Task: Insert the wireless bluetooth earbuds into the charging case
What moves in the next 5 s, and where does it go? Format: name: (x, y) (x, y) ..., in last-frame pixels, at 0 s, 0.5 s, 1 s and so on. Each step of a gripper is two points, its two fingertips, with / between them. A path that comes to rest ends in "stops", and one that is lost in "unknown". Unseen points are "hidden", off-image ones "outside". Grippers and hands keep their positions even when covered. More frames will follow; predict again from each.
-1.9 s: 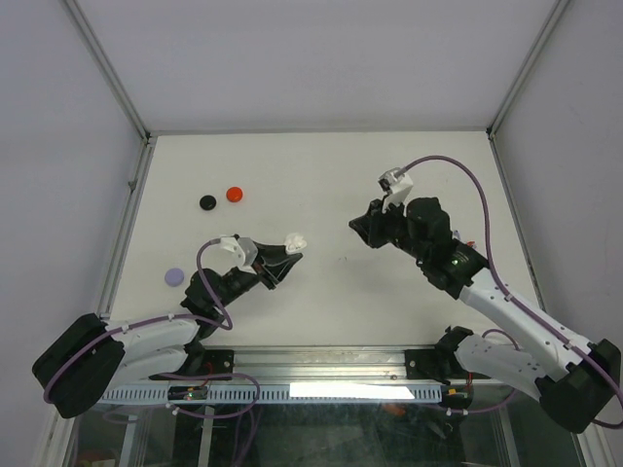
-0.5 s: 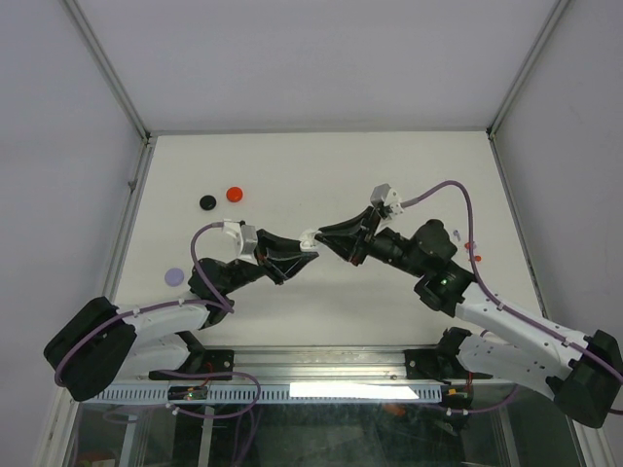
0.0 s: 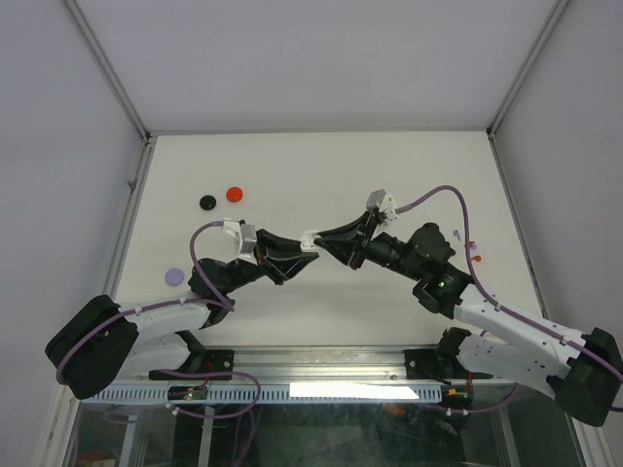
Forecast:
white charging case: (310, 240) (310, 241) (311, 242) (311, 250) (312, 253) (310, 256) (320, 262) (333, 256) stops
robot's left gripper: (316, 246)/(318, 253) (316, 246)/(318, 253) (314, 247)/(317, 253) (316, 256)/(318, 263) (317, 256)/(318, 264) (314, 258)/(316, 264) (319, 271)/(323, 272) (332, 270)/(338, 269) (317, 265)/(335, 261) (259, 261)/(289, 250) (197, 271)/(223, 248)
robot's right gripper: (315, 237)/(317, 234) (315, 243)/(317, 237) (314, 249)/(323, 231) (305, 250)/(315, 229) (306, 264)/(310, 245) (312, 259)/(317, 238) (333, 242)/(353, 228) (343, 239)/(366, 228) (345, 240)/(368, 229) (346, 243)/(369, 232) (346, 247)/(369, 236)

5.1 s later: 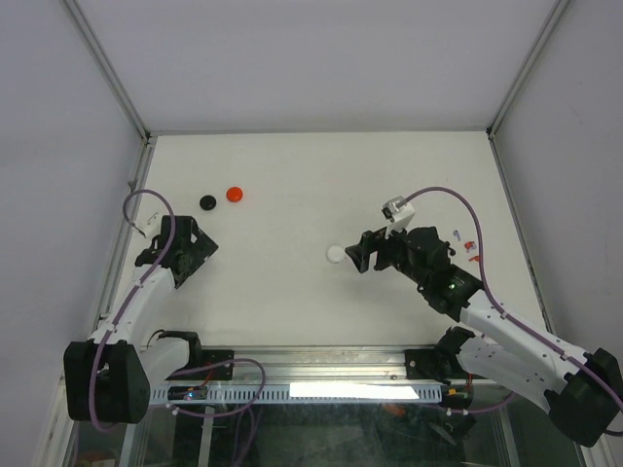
purple charging case: hidden hidden hidden (177, 276) (203, 266) hidden (278, 250) (296, 253) (304, 254) (308, 254) (311, 253)
robot's left gripper: (186, 275)/(210, 250) (168, 291)/(190, 264) (165, 289)/(182, 266) (169, 282)/(179, 268) (192, 270)/(205, 258) (235, 253)/(251, 247) (272, 246)/(287, 251) (295, 243)/(308, 256) (305, 242)/(316, 258) (308, 243)/(320, 259) (306, 242)/(321, 266)
robot's right gripper: (347, 248)/(370, 237) (343, 251)/(367, 238) (344, 251)/(369, 238) (344, 252)/(369, 239) (343, 257)/(367, 244) (333, 254)/(356, 242) (321, 246)/(343, 237) (311, 236)/(329, 228) (309, 246)/(322, 241) (307, 253)/(314, 249) (310, 252)/(314, 249)

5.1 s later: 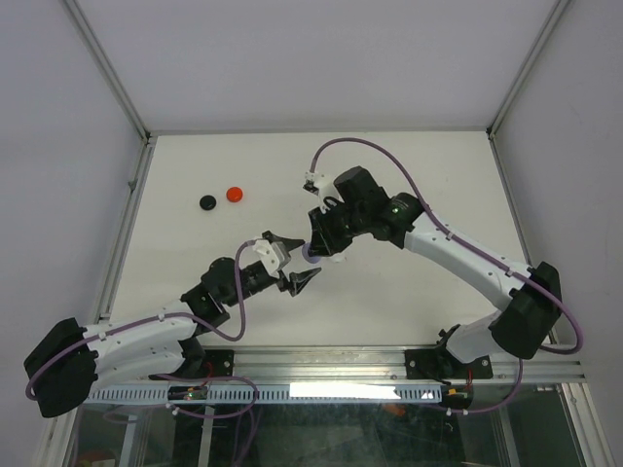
purple charging case: (311, 253) (316, 261) (317, 266) (316, 268) (316, 269) (317, 271) (313, 273) (299, 261) (287, 246) stops
robot's left gripper: (305, 242)/(321, 267) (308, 253)/(319, 280) (315, 265)/(318, 284) (318, 267)/(319, 278) (319, 269)/(320, 277) (319, 270)/(319, 277) (315, 277)/(315, 285) (300, 265)/(303, 272) (286, 248)/(291, 254) (286, 249)/(290, 255) (288, 253)/(292, 258)
robot's right gripper: (311, 252)/(315, 249) (318, 261)/(320, 256) (318, 267)/(319, 261) (317, 270)/(318, 264) (318, 270)/(318, 265) (319, 270)/(319, 263) (320, 261)/(323, 246) (342, 243)/(357, 229) (404, 223)/(425, 223) (448, 224)/(465, 231) (451, 228)/(465, 234)

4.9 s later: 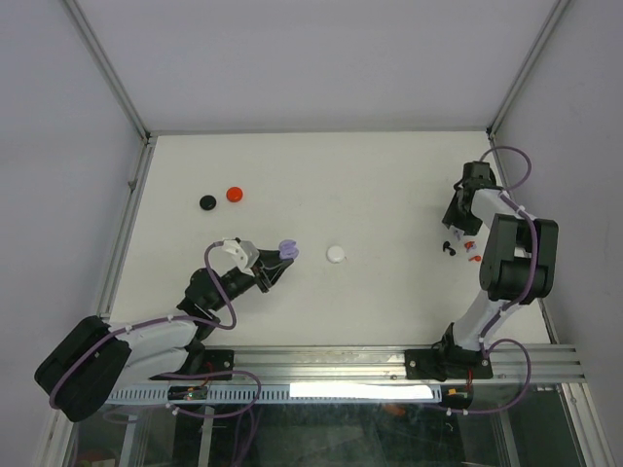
purple charging case: (288, 250) (290, 252) (292, 254) (293, 254) (293, 251) (290, 244) (290, 238) (296, 235) stops
purple earbud: (457, 234) (454, 234) (452, 233) (447, 231) (428, 226) (394, 215) hidden (308, 229) (302, 232) (298, 235) (297, 235)
robot's left gripper: (287, 252)/(292, 258) (290, 255)/(294, 261) (291, 257)/(295, 263) (292, 258)/(297, 264) (293, 255)/(297, 261) (290, 246)/(294, 252) (289, 238)/(294, 244) (298, 236)/(302, 243) stops
robot's right gripper: (452, 227)/(465, 232) (448, 229)/(459, 234) (448, 231)/(458, 234) (452, 230)/(454, 230) (431, 223)/(433, 224) (384, 205)/(386, 204) (344, 209)/(346, 207) (316, 224)/(318, 222) (302, 227)/(304, 225) (297, 232)/(298, 230) (297, 233)/(298, 231)

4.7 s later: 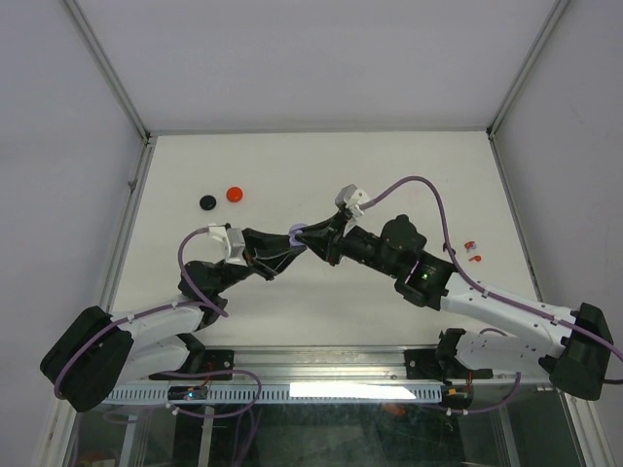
robot's right gripper: (297, 233)/(298, 230) (298, 233)/(300, 230) (300, 236)/(301, 234) (300, 236)/(302, 234) (299, 238)/(303, 232) (303, 240)/(314, 226) (313, 232)/(330, 217) (309, 241)/(324, 224) (303, 246)/(318, 227) (297, 246)/(315, 227) (316, 243)/(341, 224)

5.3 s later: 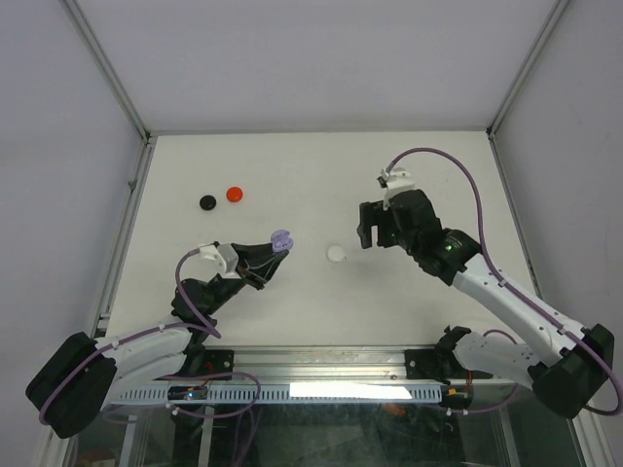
purple earbud: hidden hidden (473, 246) (473, 246) (473, 247) (470, 247) (469, 247) (456, 255) (408, 258) (382, 276) (379, 284)
robot's right gripper: (360, 229)/(388, 222) (424, 227)/(452, 235) (463, 240)/(481, 250) (478, 240)/(483, 244) (475, 244)/(479, 247) (472, 243)/(476, 246) (471, 244)/(474, 245) (458, 251)/(461, 253) (405, 247)/(407, 247) (377, 273)/(380, 273) (376, 282)/(385, 282)

